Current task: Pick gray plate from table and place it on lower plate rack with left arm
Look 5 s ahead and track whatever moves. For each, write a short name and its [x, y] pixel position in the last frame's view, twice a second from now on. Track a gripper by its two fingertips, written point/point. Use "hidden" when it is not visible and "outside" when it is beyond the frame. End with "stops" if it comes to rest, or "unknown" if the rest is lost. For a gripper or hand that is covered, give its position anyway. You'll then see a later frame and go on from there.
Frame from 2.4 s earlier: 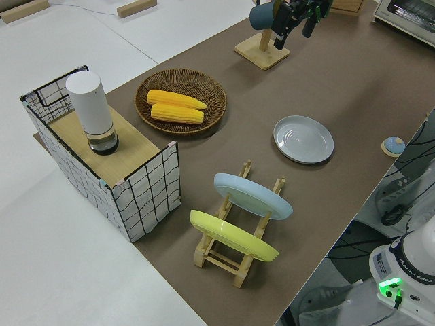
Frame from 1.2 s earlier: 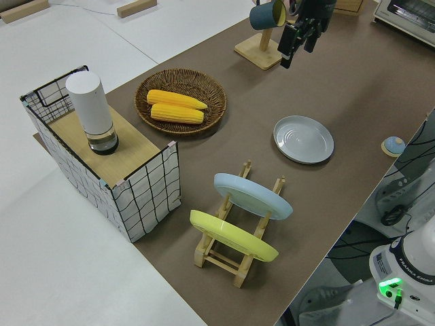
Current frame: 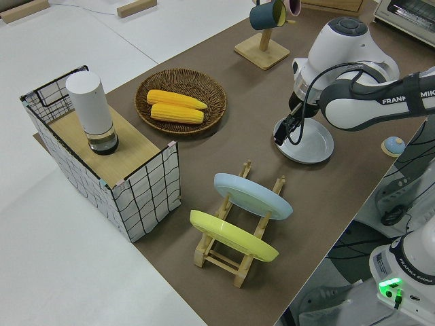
gray plate: [304, 139] [303, 140] [303, 140] [306, 130] [311, 114] [317, 98] [325, 76] [320, 73] [302, 93] [286, 111] [277, 126]
robot gripper: [279, 143]/[295, 128] [278, 148]/[291, 134] [276, 153]/[287, 141] [281, 145]/[289, 135] [288, 127]/[295, 120] [296, 110]/[301, 105] [304, 87]/[309, 83] [302, 80]/[306, 76] [288, 93]/[292, 89] [280, 104]/[283, 100] [276, 115]/[279, 112]

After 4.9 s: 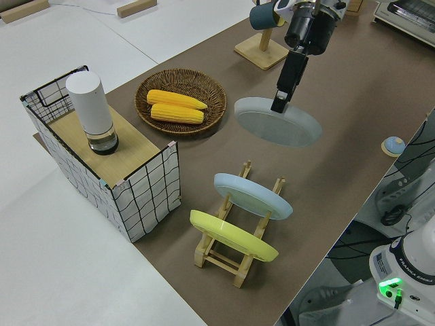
gray plate: [278, 122] [273, 137] [271, 148] [271, 157] [270, 161] [270, 161] [270, 162] [269, 163] stops
robot gripper: [277, 111]/[279, 108] [276, 126]/[279, 123] [277, 138]/[279, 135] [278, 149]/[280, 145] [278, 153]/[281, 149] [278, 153]/[281, 149] [277, 149]/[280, 144] [274, 134]/[280, 125] [272, 118]/[279, 106] [275, 99]/[283, 84] [290, 73]/[299, 57]

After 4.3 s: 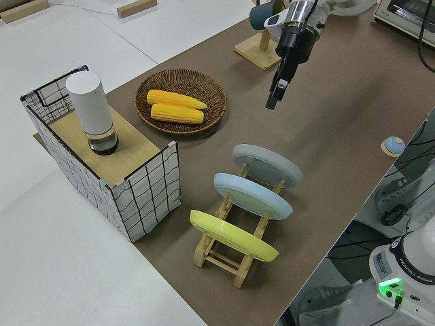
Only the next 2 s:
robot gripper: [270, 108]/[278, 94] [285, 82]/[294, 66] [300, 55]/[310, 38] [311, 35]/[323, 17] [306, 39]/[322, 21]

